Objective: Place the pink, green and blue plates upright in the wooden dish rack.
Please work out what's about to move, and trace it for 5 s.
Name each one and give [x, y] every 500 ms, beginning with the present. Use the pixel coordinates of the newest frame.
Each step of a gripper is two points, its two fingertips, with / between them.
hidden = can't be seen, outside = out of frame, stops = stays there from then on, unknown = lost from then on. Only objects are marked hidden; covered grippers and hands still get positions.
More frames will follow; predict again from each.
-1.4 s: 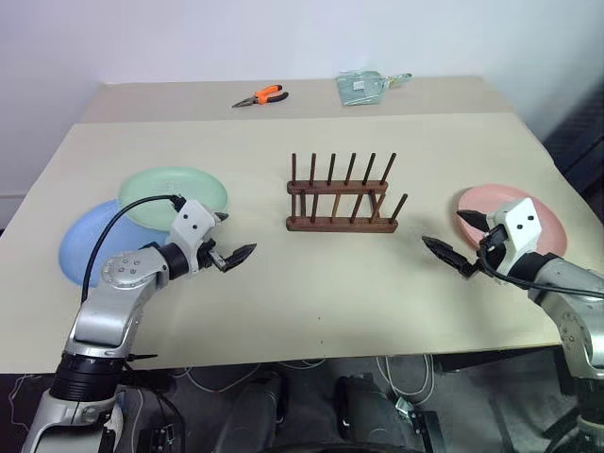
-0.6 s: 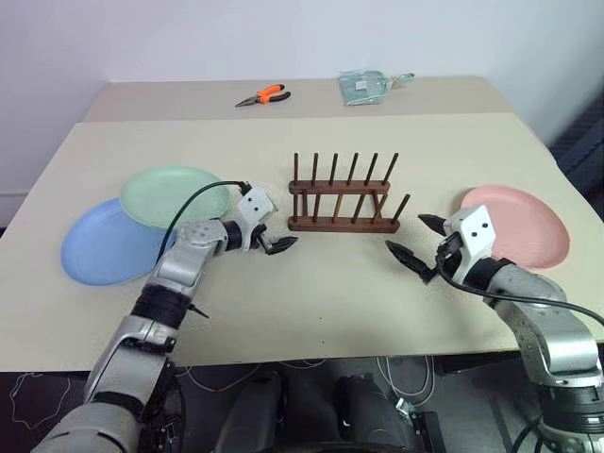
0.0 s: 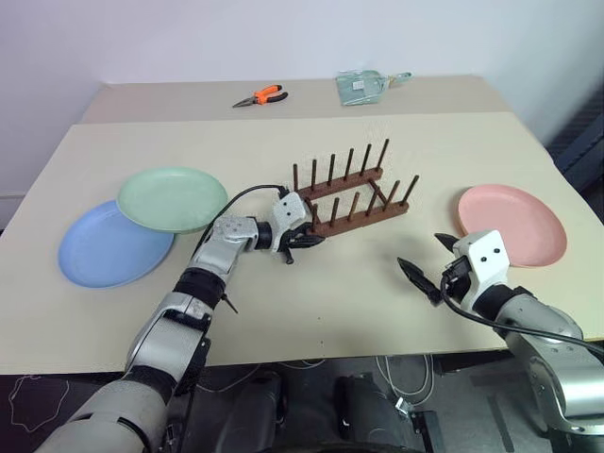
wooden dish rack: [353, 194] [357, 209] [362, 223] [360, 217] [357, 202] stops
pink plate: [512, 226] [512, 226] [512, 226] [512, 226] [512, 226] [523, 218] [477, 159] [424, 121] [421, 161] [421, 169] [421, 169]
left gripper: [326, 239]/[318, 226] [330, 254]/[324, 243] [335, 269]/[329, 260] [334, 258]/[329, 251] [337, 245]/[333, 240] [347, 250]/[344, 245] [344, 248]/[341, 244] [338, 246]/[332, 239] [340, 246]/[321, 225] [207, 168]/[182, 170] [147, 179]/[127, 193]
right gripper: [396, 258]/[434, 234] [397, 259]/[425, 242] [399, 261]/[417, 251] [400, 248]/[410, 242] [450, 240]/[464, 233] [491, 236]/[501, 231] [459, 172]/[464, 170] [428, 119]/[437, 116] [445, 124]/[470, 119] [382, 192]/[408, 158] [341, 238]/[362, 193]

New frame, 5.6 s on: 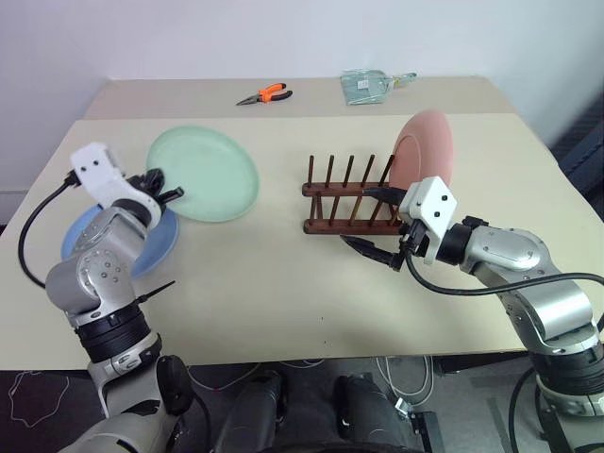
pink plate: [421, 169] [418, 168] [418, 168] [418, 168] [418, 168] [418, 168] [418, 168] [418, 168] [416, 168] [409, 167] [409, 167]
green plate: [203, 174] [311, 141] [310, 132] [344, 139] [362, 159] [370, 167] [370, 167] [370, 167] [368, 167] [361, 167] [361, 167]
blue plate: [117, 241] [117, 241] [117, 241] [117, 241] [117, 241] [117, 241] [117, 241] [118, 240] [203, 152] [279, 115] [288, 112]
left gripper: [161, 171]/[158, 170] [267, 122]/[263, 120] [242, 88]/[209, 101] [230, 137]/[202, 137] [268, 213]/[245, 198] [281, 243]/[261, 223] [90, 210]/[66, 219] [95, 256]/[92, 258] [150, 150]/[146, 149] [192, 84]/[181, 87] [102, 69]/[66, 82]
right gripper: [340, 236]/[362, 192] [316, 189]/[314, 176] [318, 179]/[316, 176] [339, 172]/[351, 164] [350, 170]/[375, 160] [365, 151]/[399, 127] [314, 194]/[343, 139] [301, 207]/[327, 153] [296, 209]/[312, 164] [295, 162]/[293, 156] [288, 163]/[289, 158]

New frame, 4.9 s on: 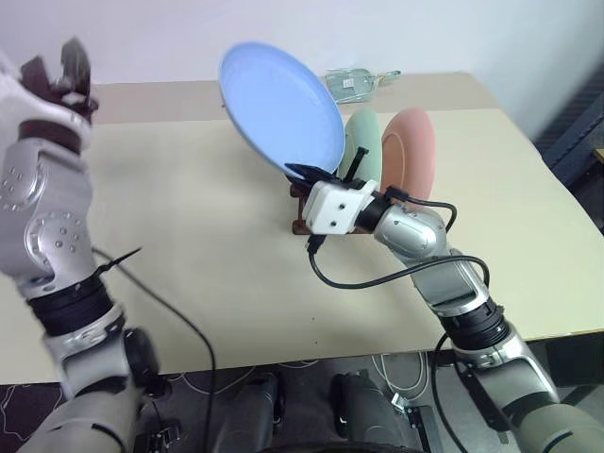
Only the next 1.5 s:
blue plate: [282, 112] [309, 111] [318, 148] [317, 165]
left gripper: [75, 38]/[38, 57] [208, 192]/[180, 183] [240, 222]/[214, 207] [248, 222]/[221, 207]
right gripper: [285, 170]/[285, 163] [300, 138]/[305, 136] [305, 156]/[316, 155] [299, 165]/[328, 139]

